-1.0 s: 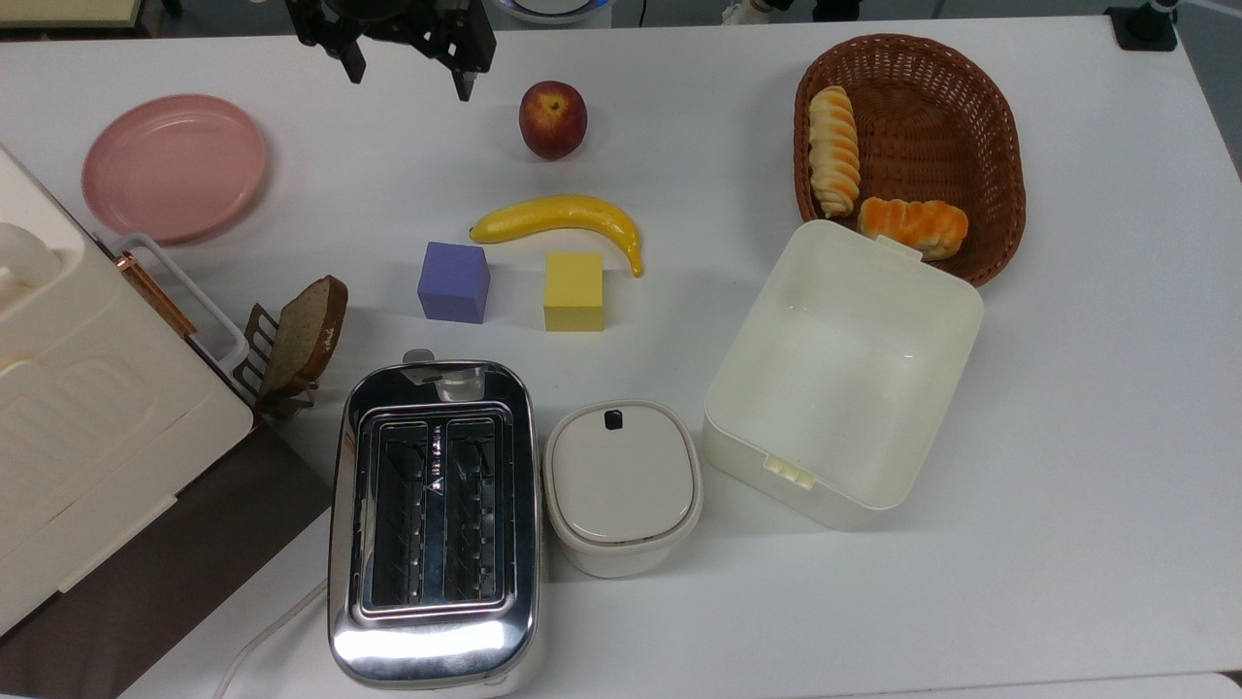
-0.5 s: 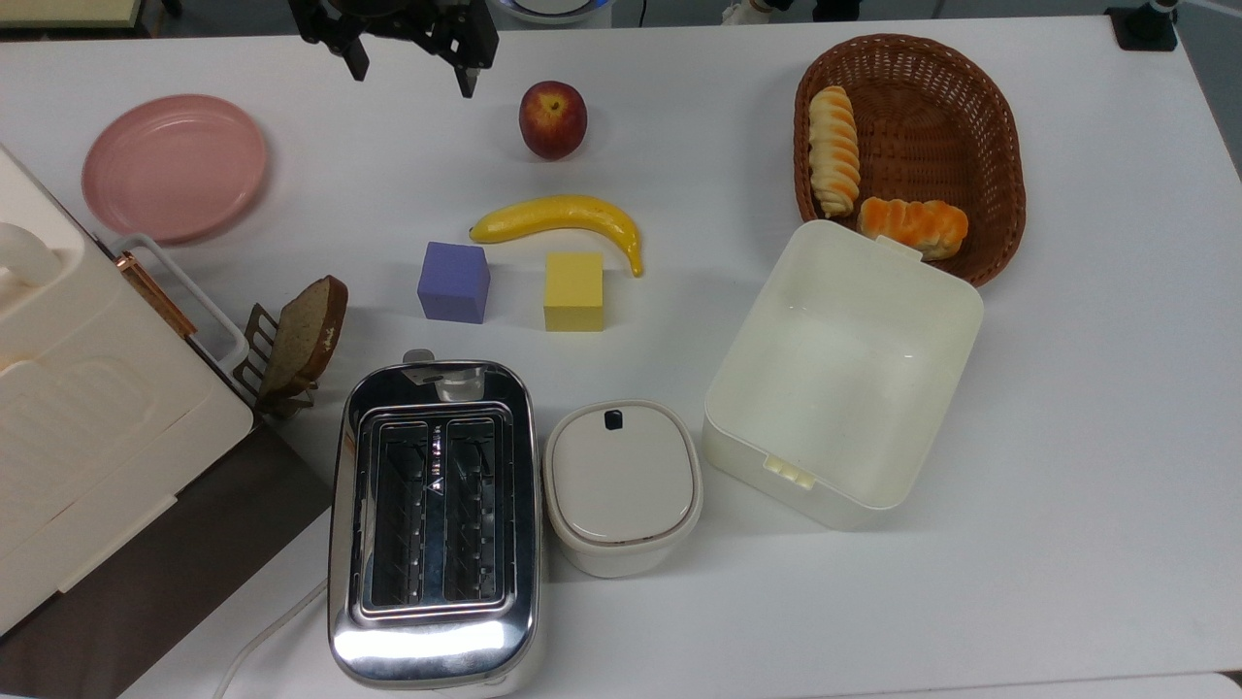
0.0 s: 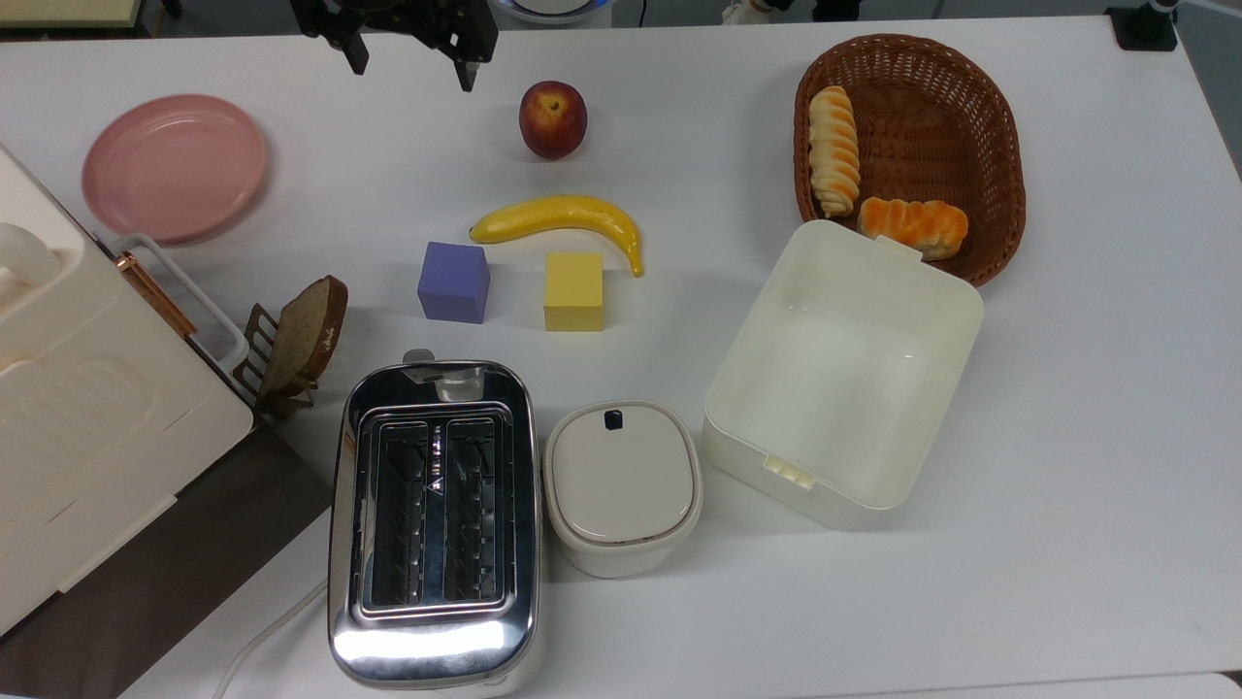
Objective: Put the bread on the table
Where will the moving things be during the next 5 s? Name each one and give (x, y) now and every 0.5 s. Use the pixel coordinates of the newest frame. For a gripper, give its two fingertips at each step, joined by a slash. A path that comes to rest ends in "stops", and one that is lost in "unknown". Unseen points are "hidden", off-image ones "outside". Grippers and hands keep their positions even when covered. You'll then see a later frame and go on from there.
gripper: (368, 66)/(466, 82) (368, 66)/(466, 82) (370, 63)/(467, 80) (375, 61)/(472, 76) (401, 72)/(497, 86) (407, 75)/(503, 87) (408, 75)/(503, 88) (409, 76)/(505, 88) (499, 84)/(597, 87) (677, 84)/(768, 80) (765, 124)/(841, 126)

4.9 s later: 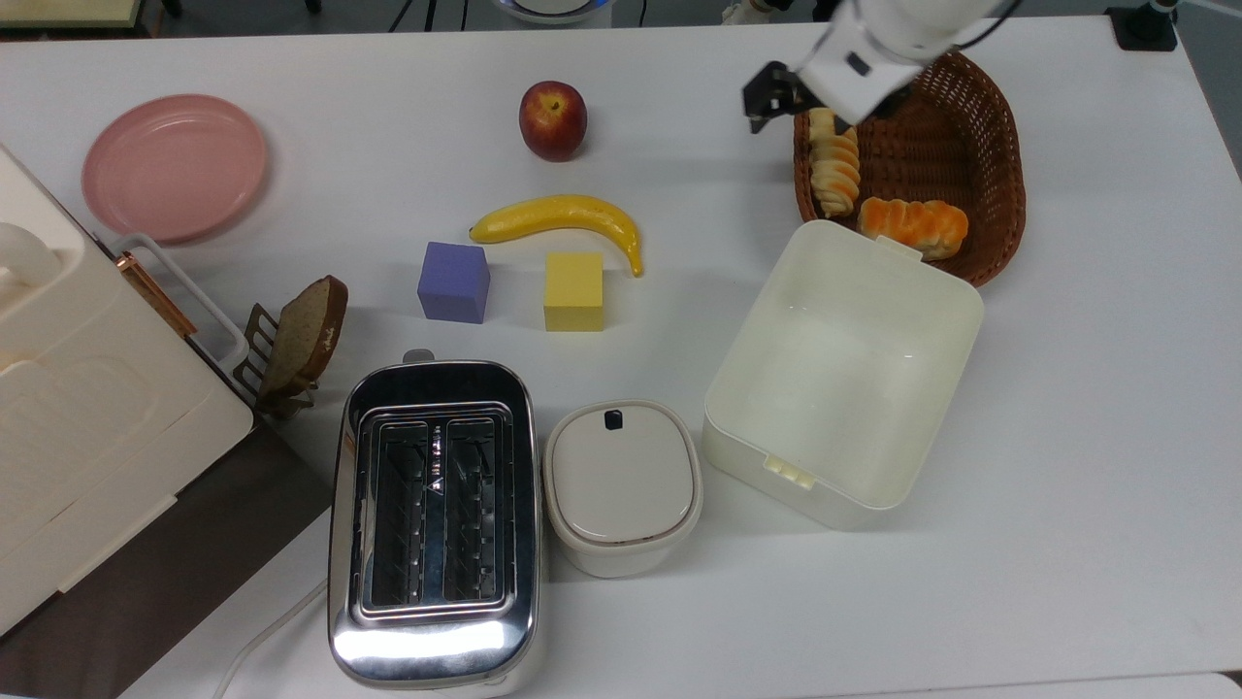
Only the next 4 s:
long striped bread roll: (833, 151) (833, 151) (833, 151) (833, 157) (781, 148) (664, 168) (642, 214) stops
yellow banana: (561, 223) (561, 223) (561, 223) (561, 223) (561, 223) (561, 223) (543, 236) stops
gripper: (759, 124)/(836, 126) (794, 120)/(863, 125) (810, 136)/(870, 147) (824, 151)/(845, 155) (774, 132)/(801, 137) (635, 150)/(678, 157) (596, 145)/(681, 160) (443, 102)/(540, 120) (364, 57)/(463, 74)

